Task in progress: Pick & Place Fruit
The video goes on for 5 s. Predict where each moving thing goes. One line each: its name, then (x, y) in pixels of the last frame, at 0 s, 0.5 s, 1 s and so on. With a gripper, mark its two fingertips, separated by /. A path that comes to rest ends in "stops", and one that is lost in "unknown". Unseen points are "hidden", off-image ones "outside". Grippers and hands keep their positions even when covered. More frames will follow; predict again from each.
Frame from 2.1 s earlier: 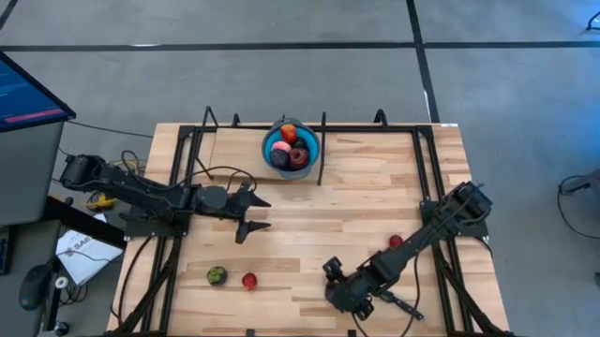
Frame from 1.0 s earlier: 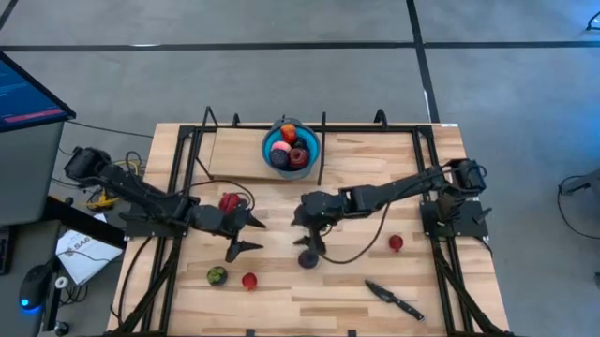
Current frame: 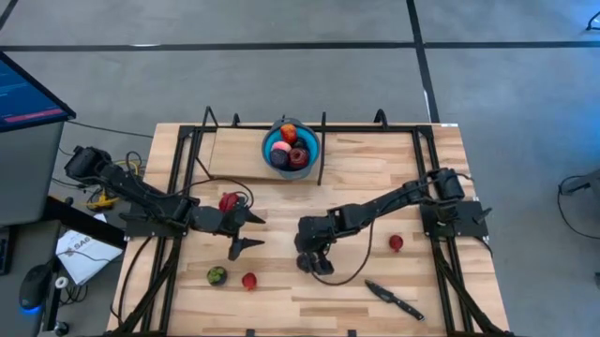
dark purple plum: (306, 261) (307, 262) (292, 234) (285, 195) (299, 146) (301, 145) (303, 144) (307, 141) stops
robot's left gripper: (265, 223)/(265, 242) (265, 223)/(265, 242) (265, 223)/(265, 242) (266, 223)/(265, 242) (266, 221)/(266, 240) (267, 221)/(267, 239) (267, 221)/(267, 239) (265, 219)/(265, 237) (241, 212)/(241, 231) (227, 214)/(233, 229) (226, 194)/(239, 202)
robot's right gripper: (306, 273)/(298, 250) (306, 275)/(300, 255) (302, 274)/(298, 260) (277, 195)/(282, 180) (292, 135)/(302, 124) (293, 141)/(303, 130) (292, 142)/(304, 129) (288, 138)/(301, 121) (265, 187)/(272, 167) (265, 227)/(272, 208) (266, 230)/(273, 210)

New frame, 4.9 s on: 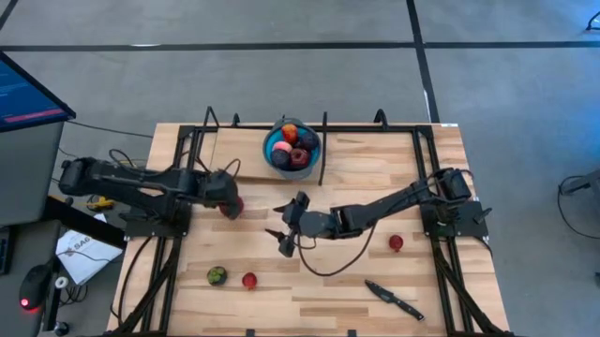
large red pomegranate: (232, 206) (238, 214) (244, 222) (247, 223) (247, 215) (247, 214) (246, 215) (246, 217) (246, 218) hidden hidden
robot's left gripper: (222, 195)/(235, 204) (242, 209)/(252, 218) (237, 220)/(245, 228) (234, 220)/(241, 226) (235, 227)/(240, 235) (236, 229)/(240, 235) (243, 207)/(244, 217) (253, 215)/(248, 238) (258, 211)/(250, 232) (254, 207)/(245, 228) (251, 204)/(240, 223)
robot's right gripper: (266, 229)/(273, 210) (270, 232)/(278, 214) (260, 244)/(267, 231) (248, 235)/(258, 226) (251, 234)/(261, 219) (264, 233)/(276, 216) (261, 231)/(272, 214) (261, 233)/(272, 215) (261, 234)/(272, 216) (262, 234)/(272, 217) (262, 239)/(272, 220)

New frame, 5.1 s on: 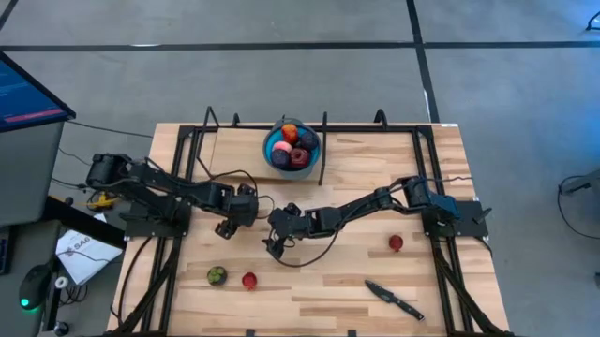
large red pomegranate: hidden hidden (265, 206) (275, 152) (277, 135) (276, 134) (274, 137) stops
robot's left gripper: (250, 205)/(239, 224) (245, 205)/(236, 222) (269, 203)/(265, 225) (285, 132)/(292, 150) (281, 118)/(291, 134) (282, 121)/(291, 136) (280, 117)/(290, 134) (271, 115)/(279, 136) (254, 189)/(252, 213) (233, 250)/(229, 272) (215, 260)/(215, 281)
robot's right gripper: (262, 239)/(272, 221) (263, 243)/(272, 224) (288, 248)/(297, 226) (286, 244)/(298, 224) (284, 241)/(297, 221) (284, 241)/(297, 221) (282, 241)/(295, 222) (283, 241)/(296, 222) (281, 252)/(288, 229) (268, 258)/(272, 233) (267, 256)/(271, 231)

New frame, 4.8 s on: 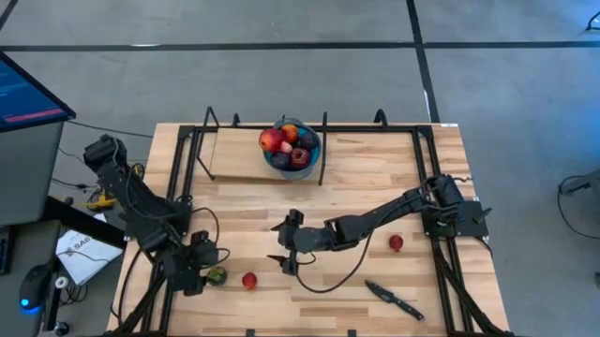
green-topped mangosteen: (217, 276) (217, 276) (245, 234) (272, 193) (293, 154) (290, 134) (293, 137) stops
robot's left gripper: (216, 259)/(214, 280) (218, 264)/(219, 285) (220, 271)/(221, 287) (271, 235)/(271, 249) (296, 139)/(302, 152) (290, 127)/(298, 140) (290, 124)/(299, 140) (282, 123)/(289, 143) (253, 200)/(250, 220) (241, 238)/(240, 254) (231, 270)/(231, 282)
robot's right gripper: (267, 256)/(271, 231) (268, 256)/(272, 231) (289, 257)/(295, 233) (317, 255)/(324, 237) (307, 254)/(317, 236) (302, 250)/(312, 233) (301, 251)/(311, 233) (296, 244)/(307, 227) (269, 265)/(267, 243) (264, 285)/(259, 262) (245, 295)/(244, 269)

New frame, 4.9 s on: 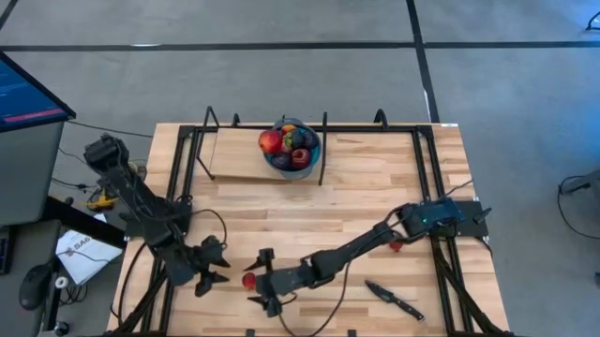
robot's left gripper: (230, 267)/(229, 280) (241, 272)/(242, 283) (247, 271)/(248, 280) stops
robot's right gripper: (248, 296)/(245, 270) (245, 285)/(248, 265) (265, 275)/(268, 255) (283, 281)/(278, 262) (306, 280)/(295, 265) (312, 285)/(300, 269) (328, 279)/(313, 266) (327, 272)/(312, 260) (326, 273)/(313, 263) (318, 278)/(313, 272) (330, 275)/(321, 260)

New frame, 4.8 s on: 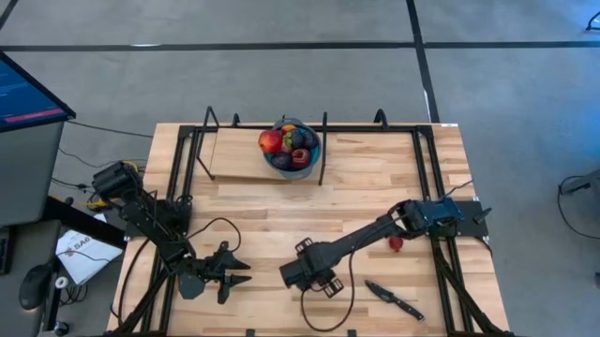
small red fruit: hidden hidden hidden (310, 280) (310, 280) hidden hidden hidden (283, 289) (277, 286) (277, 286)
robot's left gripper: (251, 269)/(251, 278) (251, 269)/(251, 278) (251, 269)/(251, 278) (251, 270)/(252, 279) (252, 270)/(252, 279) (252, 270)/(252, 279) (252, 270)/(252, 279) (252, 270)/(253, 279) (264, 290)/(261, 303) (278, 284)/(271, 309) (280, 282)/(274, 301)
robot's right gripper: (322, 274)/(316, 266) (327, 286)/(316, 271) (325, 284)/(318, 269) (318, 291)/(312, 273) (313, 290)/(304, 274) (314, 289)/(303, 274) (314, 291)/(304, 277) (309, 292)/(303, 279) (284, 300)/(281, 287) (276, 296)/(272, 283) (277, 297)/(272, 283)

